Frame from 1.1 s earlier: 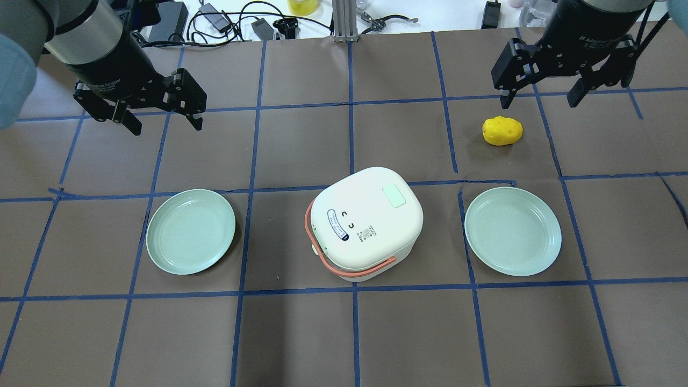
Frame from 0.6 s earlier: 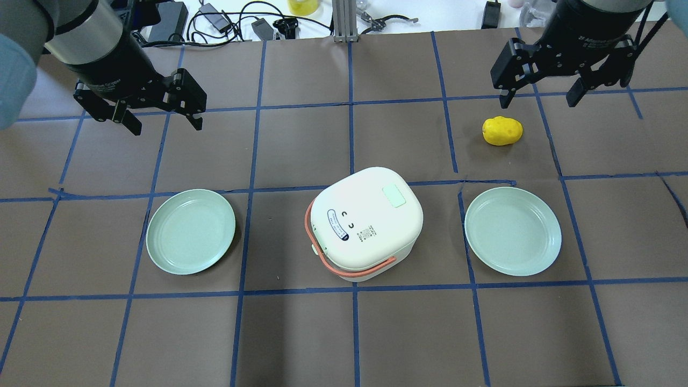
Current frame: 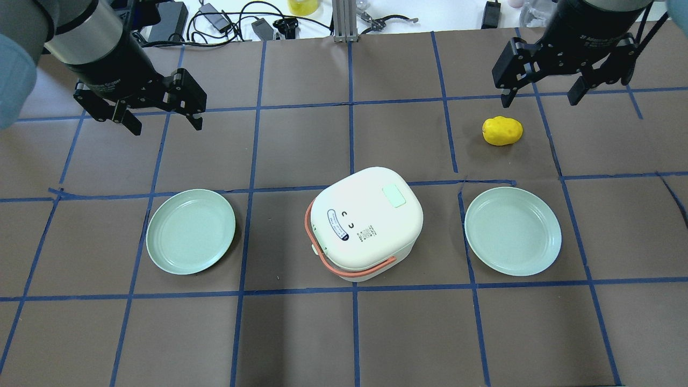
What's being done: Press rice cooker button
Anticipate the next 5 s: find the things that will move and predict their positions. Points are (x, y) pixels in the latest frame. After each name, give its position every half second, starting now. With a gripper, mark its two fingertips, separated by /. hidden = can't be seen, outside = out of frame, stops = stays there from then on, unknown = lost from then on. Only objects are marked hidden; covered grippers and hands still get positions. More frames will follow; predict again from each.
robot's right gripper: (507, 102)/(569, 100) (507, 105)/(569, 103) (507, 107)/(569, 105) (503, 106)/(565, 105) (473, 119)/(508, 115) (439, 139)/(439, 139) (412, 166)/(412, 166) (401, 186)/(401, 186) (397, 192)/(397, 192) stops

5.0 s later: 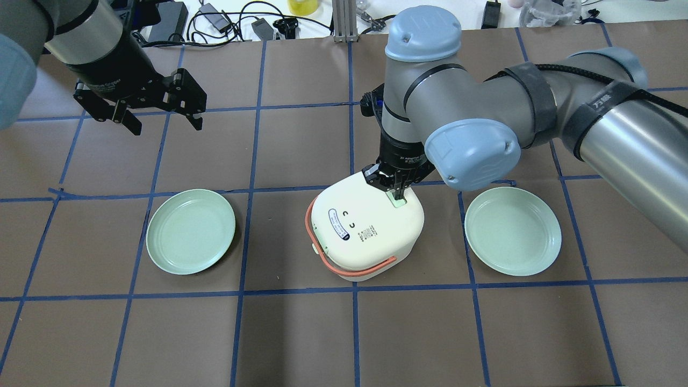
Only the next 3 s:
robot's right gripper: (397, 195)/(397, 195) (396, 189)/(396, 189) (385, 139)/(415, 133) (419, 116)/(476, 103) (470, 101)/(530, 95) (494, 94)/(557, 95) (497, 94)/(561, 95)

